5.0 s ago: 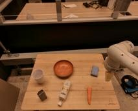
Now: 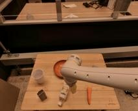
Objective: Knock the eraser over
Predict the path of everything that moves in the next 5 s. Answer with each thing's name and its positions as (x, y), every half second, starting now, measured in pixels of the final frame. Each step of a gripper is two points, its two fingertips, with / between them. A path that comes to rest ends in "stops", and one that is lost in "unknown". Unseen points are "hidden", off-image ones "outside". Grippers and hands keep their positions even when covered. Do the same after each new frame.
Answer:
robot's right gripper: (73, 93)/(64, 78) (68, 93)/(58, 79) (65, 94)/(56, 80) (61, 93)/(52, 81) (60, 93)/(52, 82) (56, 90)/(52, 85) (52, 88)/(51, 87) (50, 88)/(49, 87) (48, 88)/(47, 87) (47, 88)/(46, 87) (46, 88)/(45, 87)

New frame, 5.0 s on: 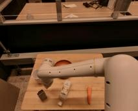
black rectangular eraser: (42, 95) (43, 96) (43, 96) (43, 96) (44, 97) (44, 97) (44, 98) (45, 98) (45, 98) stops
robot's right gripper: (46, 88)/(45, 87) (46, 88)/(44, 87) (45, 88)/(44, 87) (45, 88)/(43, 87) (44, 88)/(43, 87) (44, 89)/(43, 88) (44, 89)/(42, 88) (43, 90)/(42, 89) (43, 90)/(42, 89) stops

